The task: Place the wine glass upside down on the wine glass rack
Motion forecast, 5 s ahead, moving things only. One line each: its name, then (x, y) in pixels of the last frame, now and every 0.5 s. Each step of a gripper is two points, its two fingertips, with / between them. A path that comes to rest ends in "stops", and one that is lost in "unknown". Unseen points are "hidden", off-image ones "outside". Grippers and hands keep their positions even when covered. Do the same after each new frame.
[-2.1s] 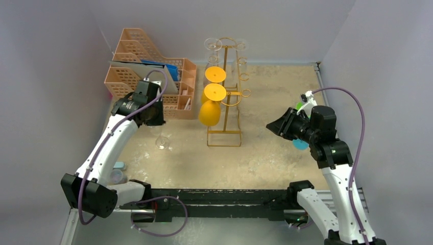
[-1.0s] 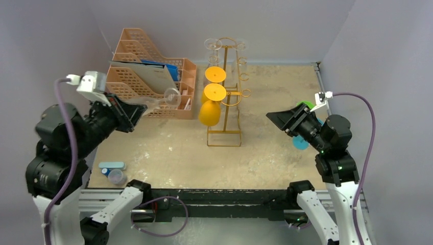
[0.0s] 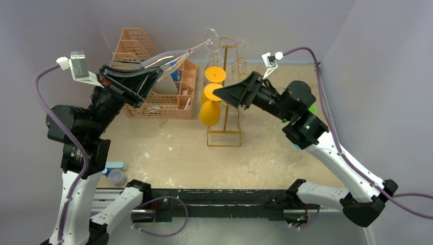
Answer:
clear wine glass: (175, 58) (175, 60) (176, 61) (175, 63) (176, 64) (198, 59) (251, 43) (283, 42) (278, 56) (269, 71) (265, 75)
robot's left gripper: (160, 66)/(160, 67) (158, 72)/(158, 73) (160, 74)/(160, 75) (158, 78)/(158, 79) (158, 80)/(162, 85) (146, 88)/(157, 96) (139, 100)/(152, 106) (146, 104)/(160, 106) (151, 114)/(164, 115) (153, 124)/(166, 124) (157, 124)/(170, 125)
robot's right gripper: (214, 90)/(219, 89) (195, 68)/(199, 70) (186, 54)/(188, 56) (181, 50)/(182, 52) (182, 51)/(183, 52) (200, 43)/(201, 44) (255, 30)/(256, 30) (299, 27)/(300, 27) (277, 53)/(278, 53) (268, 68)/(268, 68) (261, 71)/(261, 71)

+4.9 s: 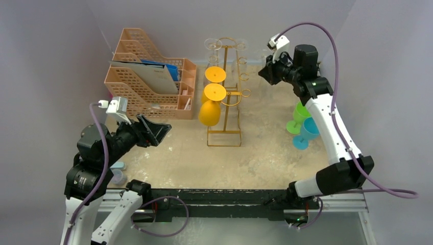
clear wine glass: (266, 76) (258, 73) (253, 71) (250, 71) (246, 71) (243, 70) stops
robot's right gripper: (261, 71)/(262, 71) (252, 71)/(252, 71) (247, 70)/(248, 70) (244, 69)/(245, 69) (242, 71)/(242, 70) (241, 74)/(242, 73) (240, 76)/(244, 71) (248, 81)/(254, 76) (276, 84)/(283, 83) (293, 104)/(302, 107) (294, 106)/(301, 108)

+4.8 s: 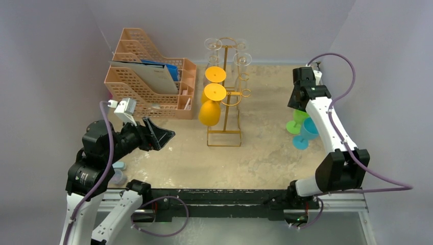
green wine glass: (301, 116) (298, 117) (297, 100) (295, 86) (285, 85) (264, 76) (259, 76) (259, 78) (257, 82) (255, 86) (255, 102)
robot's left gripper: (161, 130)/(174, 132) (162, 131)/(174, 132) (161, 130)/(173, 132) (168, 117)/(177, 124) (182, 84)/(189, 89) (208, 69)/(216, 76) (222, 67)/(232, 75) (230, 68)/(233, 70) (233, 67)/(234, 68) (230, 70)/(230, 71) (233, 83)/(233, 84)
robot's right gripper: (295, 106)/(303, 109) (291, 110)/(291, 110) (287, 96)/(287, 96) (296, 87)/(296, 87) (293, 93)/(293, 93) (275, 81)/(275, 81) (274, 80)/(274, 80) (273, 81)/(273, 81) (272, 82)/(271, 83) (274, 93)/(280, 95) (271, 95)/(279, 94)

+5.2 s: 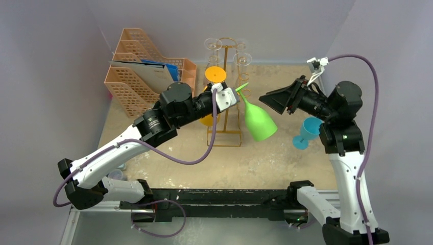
green wine glass: (256, 115) (260, 126) (260, 132) (259, 132) (260, 128) (266, 118) (262, 106) (260, 97) (255, 94) (254, 92) (251, 91)
robot's left gripper: (237, 93)/(237, 94) (244, 101)/(244, 102) (244, 106)/(244, 107) (243, 107)/(243, 108) (234, 102)/(239, 119) (192, 111)/(203, 123) (176, 133)/(189, 138) (175, 134)/(187, 138) (176, 135)/(188, 139) (172, 134)/(185, 137) (170, 134)/(183, 137)
robot's right gripper: (261, 96)/(266, 93) (247, 109)/(249, 105) (247, 115)/(247, 113) (246, 116)/(246, 116) (253, 110)/(253, 110) (265, 100)/(265, 100) (259, 89)/(259, 89) (254, 81)/(254, 81) (251, 81)/(251, 81) (249, 81)/(249, 81) (246, 81)/(246, 80)

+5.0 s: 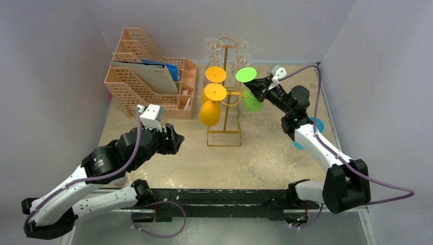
blue wine glass: (309, 133) (309, 133) (309, 133) (309, 133) (309, 133) (308, 133) (307, 136) (303, 130) (297, 108) (293, 95) (276, 94)
robot's left gripper: (170, 134)/(183, 137) (167, 135)/(180, 138) (167, 136)/(180, 139) (166, 136)/(179, 139) (165, 137)/(178, 140) (161, 136)/(174, 139) (161, 135)/(173, 138) (164, 131)/(176, 136) (189, 108)/(201, 115) (227, 96)/(238, 105) (234, 85)/(246, 95)
robot's right gripper: (245, 81)/(246, 80) (243, 85)/(248, 79) (248, 89)/(255, 82) (256, 93)/(263, 87) (274, 93)/(285, 94) (295, 120)/(307, 124) (298, 127)/(301, 128) (298, 124)/(298, 124) (298, 105)/(298, 105) (297, 99)/(297, 99) (284, 97)/(284, 97)

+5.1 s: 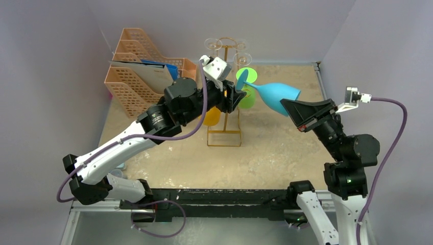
blue wine glass: (272, 94) (268, 95) (258, 103) (258, 120) (261, 140) (259, 142) (258, 143) (258, 140) (261, 127) (263, 116) (261, 110)
robot's left gripper: (235, 84)/(245, 92) (239, 84)/(240, 84) (229, 79)/(229, 79) (240, 102)/(240, 103) (250, 110)/(250, 111) (251, 112)/(251, 113) (248, 112)/(248, 113) (245, 107)/(246, 116) (212, 105)/(219, 118) (174, 121)/(184, 127) (173, 125)/(183, 129)
robot's right gripper: (283, 97)/(283, 97) (279, 97)/(280, 97) (277, 99)/(282, 99) (264, 109)/(269, 105) (256, 115)/(258, 113) (245, 122)/(245, 121) (246, 123)/(246, 123) (249, 120)/(250, 120) (269, 107)/(269, 107) (259, 98)/(259, 98) (253, 97)/(254, 97)

